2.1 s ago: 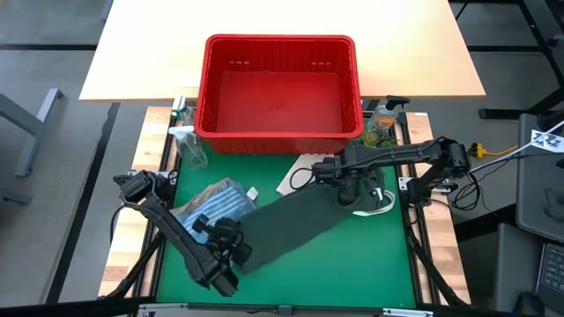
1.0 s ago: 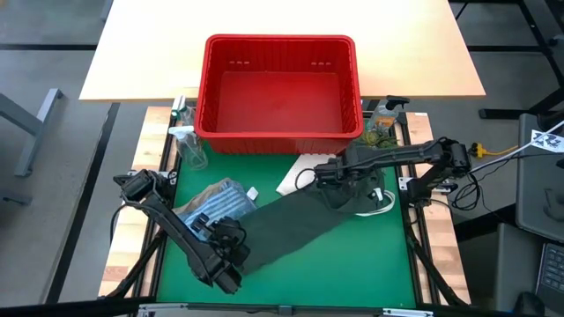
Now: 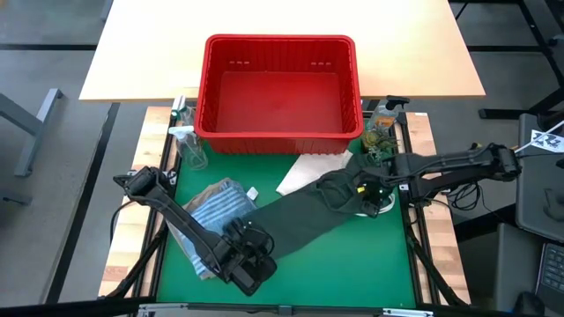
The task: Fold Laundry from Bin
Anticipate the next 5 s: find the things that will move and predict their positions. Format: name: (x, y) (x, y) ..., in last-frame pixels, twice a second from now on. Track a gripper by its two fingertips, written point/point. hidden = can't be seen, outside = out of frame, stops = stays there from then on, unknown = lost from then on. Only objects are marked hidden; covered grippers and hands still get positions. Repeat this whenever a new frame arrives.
robot's left gripper: (264, 237)/(268, 241) (259, 241)/(262, 244) (248, 241)/(251, 245) (238, 241)/(241, 245) (239, 241)/(242, 245) stops
robot's right gripper: (365, 207)/(369, 200) (361, 203)/(363, 198) (382, 190)/(382, 189) (381, 193)/(381, 192) (376, 195)/(378, 192) (375, 186)/(380, 179) (330, 190)/(332, 183) (321, 201)/(323, 194) (322, 204)/(322, 199) (313, 195)/(313, 195) (310, 180)/(310, 180)

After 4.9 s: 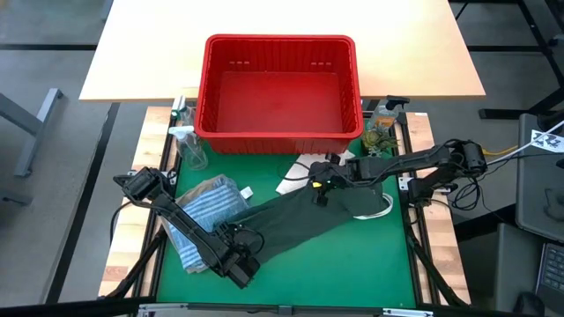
robot's left gripper: (243, 243)/(246, 247) (243, 243)/(246, 246) (243, 243)/(245, 246) (244, 246)/(247, 250) (248, 244)/(252, 250) (239, 239)/(245, 250) (223, 211)/(229, 223) (216, 215)/(224, 225) (218, 218)/(225, 227) (222, 227)/(226, 233) (231, 241)/(231, 242)
robot's right gripper: (310, 180)/(310, 180) (310, 178)/(311, 176) (312, 181)/(315, 172) (328, 196)/(330, 186) (331, 212)/(331, 202) (335, 223)/(334, 213) stops

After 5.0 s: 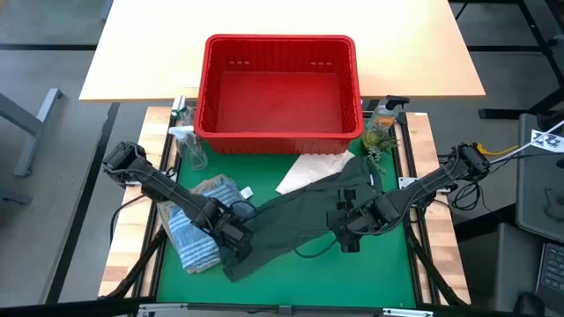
dark green pants: (300, 217) (310, 214) (322, 209) (328, 203) stops
robot's left gripper: (231, 241)/(231, 242) (270, 232)/(270, 232) (304, 209)/(304, 209) (314, 188)/(315, 188) stops
robot's right gripper: (333, 227)/(333, 216) (336, 231)/(335, 220) (342, 223)/(341, 212) (343, 220)/(342, 208) (336, 237)/(337, 227) (329, 244)/(329, 236) (328, 241)/(328, 233) (320, 251)/(319, 243) (314, 241)/(315, 233) (313, 233)/(313, 233) (322, 229)/(322, 228)

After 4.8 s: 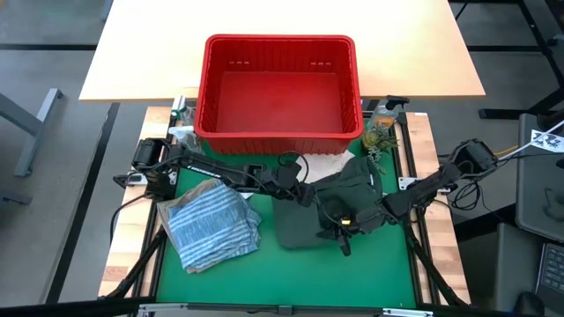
robot's left gripper: (315, 193)/(315, 193) (316, 185)/(316, 185) (315, 180)/(315, 180) (312, 176)/(316, 179) (314, 198)/(316, 204) (307, 232)/(308, 239) (299, 242)/(299, 249) (293, 247)/(293, 254) (289, 253)/(289, 260) (282, 252)/(282, 259) (281, 247)/(284, 255)
robot's right gripper: (316, 236)/(316, 235) (331, 215)/(331, 215) (334, 218)/(334, 218) (337, 220)/(337, 220) (341, 218)/(341, 217) (341, 217)/(341, 217) (342, 217)/(342, 217) (344, 224)/(345, 224) (345, 227)/(346, 223) (347, 235)/(348, 228) (343, 237)/(343, 230)

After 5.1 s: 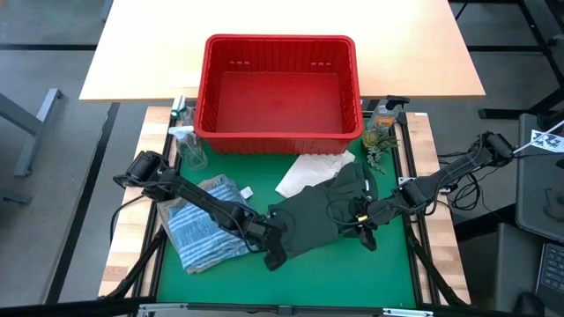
dark green pants: (323, 210) (323, 210) (322, 210) (315, 212) (307, 215) (300, 217) (291, 217) (287, 217) (289, 217) (292, 217) (295, 217)
robot's left gripper: (281, 245)/(285, 254) (276, 236)/(287, 240) (280, 231)/(290, 234) (282, 236)/(285, 237) (271, 238)/(271, 238) (244, 235)/(244, 235) (230, 231)/(230, 231) (229, 231)/(229, 231) (238, 234)/(239, 234) (241, 235)/(241, 235) (250, 233)/(250, 234)
robot's right gripper: (343, 237)/(343, 230) (344, 237)/(343, 230) (343, 236)/(342, 228) (343, 236)/(342, 228) (343, 236)/(342, 228) (345, 234)/(344, 227) (344, 227)/(345, 219) (350, 234)/(351, 226) (353, 234)/(354, 226) (340, 227)/(341, 219) (307, 231)/(307, 222)

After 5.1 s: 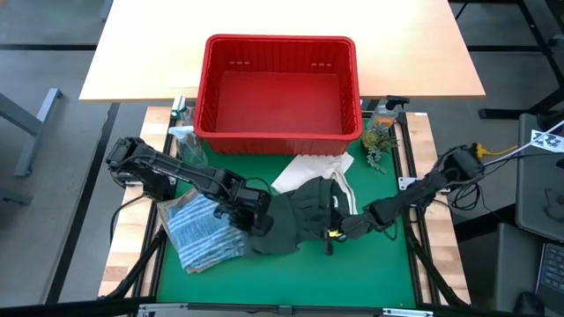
dark green pants: (295, 217) (299, 217) (303, 217) (308, 215) (314, 212) (317, 210) stops
robot's left gripper: (251, 234)/(251, 234) (261, 236)/(261, 236) (272, 235)/(272, 235) (277, 233)/(278, 233) (294, 216)/(295, 216) (308, 212)/(309, 212) (324, 207)/(324, 207) (335, 202)/(335, 202) (337, 194)/(337, 194) (336, 197)/(338, 201) (337, 191)/(337, 195)
robot's right gripper: (303, 229)/(304, 220) (284, 235)/(285, 227) (286, 235)/(286, 227) (306, 224)/(306, 215) (325, 214)/(325, 204) (342, 206)/(342, 197) (346, 206)/(346, 197) (346, 207)/(346, 198) (346, 207)/(346, 198) (353, 210)/(354, 202) (354, 210)/(355, 202)

